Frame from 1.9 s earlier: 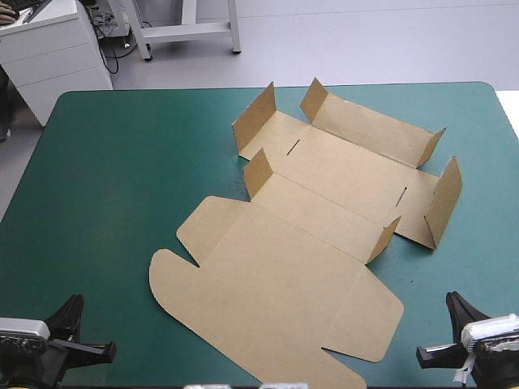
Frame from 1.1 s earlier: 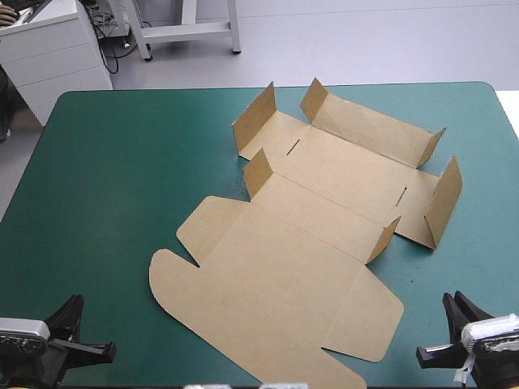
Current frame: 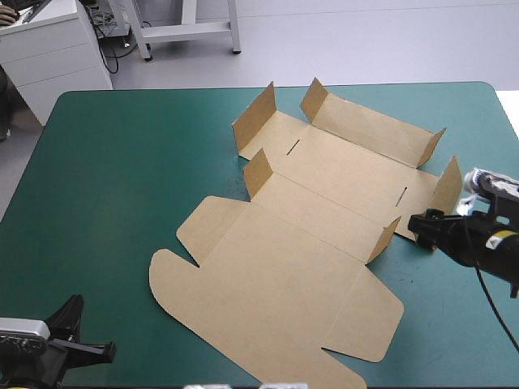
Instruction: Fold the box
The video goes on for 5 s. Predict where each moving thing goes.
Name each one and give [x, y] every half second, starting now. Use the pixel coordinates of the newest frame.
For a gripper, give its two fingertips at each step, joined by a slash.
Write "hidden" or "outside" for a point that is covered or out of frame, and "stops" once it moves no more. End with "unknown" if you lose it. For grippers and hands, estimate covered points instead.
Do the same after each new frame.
brown cardboard box: [305, 237] [305, 237] [304, 237] [302, 240] [296, 247] [286, 258] [280, 264] [281, 257] [281, 250] stops
left gripper: [75, 296]/[80, 296] [75, 296]/[80, 296] [75, 296]/[80, 296] [75, 296]/[80, 296] [75, 296]/[80, 296] [75, 296]/[80, 296] [75, 296]/[80, 296] [75, 296]/[80, 296] [75, 296]/[80, 296] [71, 295]/[84, 296] [58, 275]/[89, 276]
right gripper: [419, 241]/[431, 211] [391, 239]/[406, 234] [374, 235]/[388, 243] [377, 228]/[384, 231] [354, 213]/[357, 212] [310, 192]/[312, 189] [281, 176]/[282, 172] [279, 173]/[280, 168] [277, 170]/[278, 163] [317, 147]/[324, 141] [376, 192]/[398, 186]

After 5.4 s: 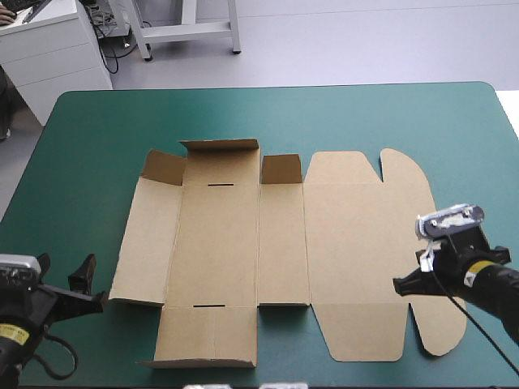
brown cardboard box: [281, 248] [281, 248] [281, 248] [282, 248] [283, 248] [284, 248] [287, 250] [291, 252] [302, 262] stops
left gripper: [45, 254]/[92, 254] [72, 249]/[94, 239] [103, 261]/[119, 246] [137, 267]/[152, 257] [151, 269]/[161, 264] [153, 273]/[157, 271] [166, 229]/[170, 227] [180, 185]/[183, 184] [237, 169]/[238, 173] [245, 166]/[246, 172] [244, 167]/[245, 172]
right gripper: [419, 254]/[455, 246] [418, 282]/[457, 276] [414, 290]/[455, 284] [414, 290]/[454, 284] [414, 291]/[454, 284] [414, 293]/[454, 285] [414, 296]/[454, 289] [414, 300]/[454, 292] stops

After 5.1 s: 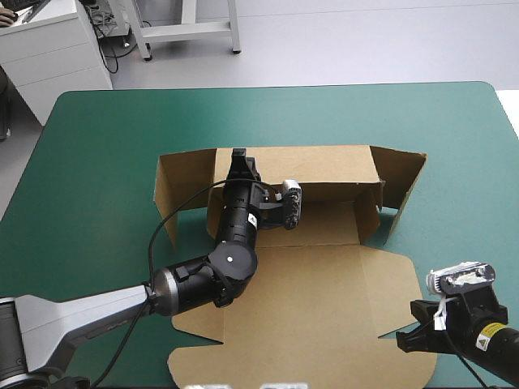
right gripper: [413, 302]/[453, 294] [410, 260]/[429, 239] [411, 209]/[414, 178] [418, 147]/[422, 118] [410, 153]/[416, 131] [403, 179]/[407, 165] [396, 206]/[398, 200] [374, 215]/[374, 210] [359, 220]/[360, 215] [356, 207]/[364, 202] [357, 198]/[366, 195]

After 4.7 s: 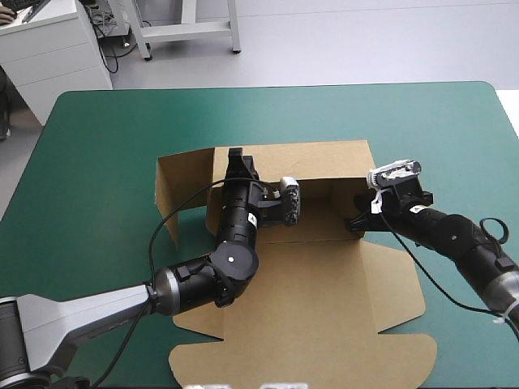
brown cardboard box: [294, 259] [292, 260] [293, 255] [289, 242] [288, 245] [286, 247] [286, 247] [286, 248] [289, 258] [293, 271] [293, 271]
left gripper: [242, 165]/[243, 171] [244, 160]/[245, 178] [245, 154]/[246, 192] [251, 163]/[250, 197] [231, 145]/[229, 164] [197, 130]/[195, 136] [99, 139]/[98, 144] [73, 194]/[75, 198] [76, 202]/[79, 206] stops
right gripper: [355, 199]/[367, 195] [359, 197]/[365, 195] [357, 189]/[362, 188] [348, 170]/[354, 168] [345, 171]/[351, 170] [342, 173]/[348, 171] [342, 173]/[348, 171] [342, 172]/[348, 170] [349, 178]/[355, 177] [362, 199]/[367, 199] [352, 192]/[369, 190]

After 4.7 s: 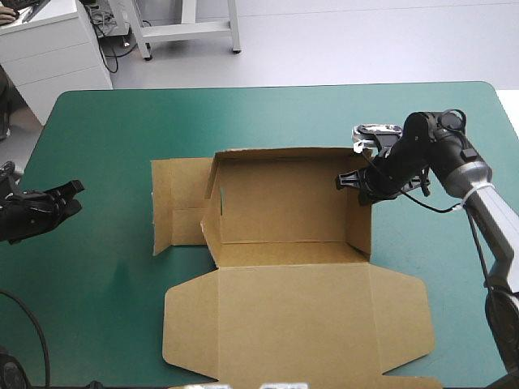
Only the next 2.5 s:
right gripper: [360, 203]/[366, 202] [348, 187]/[371, 183] [337, 172]/[375, 166] [337, 184]/[374, 178] [337, 196]/[373, 191] [337, 205]/[371, 201]

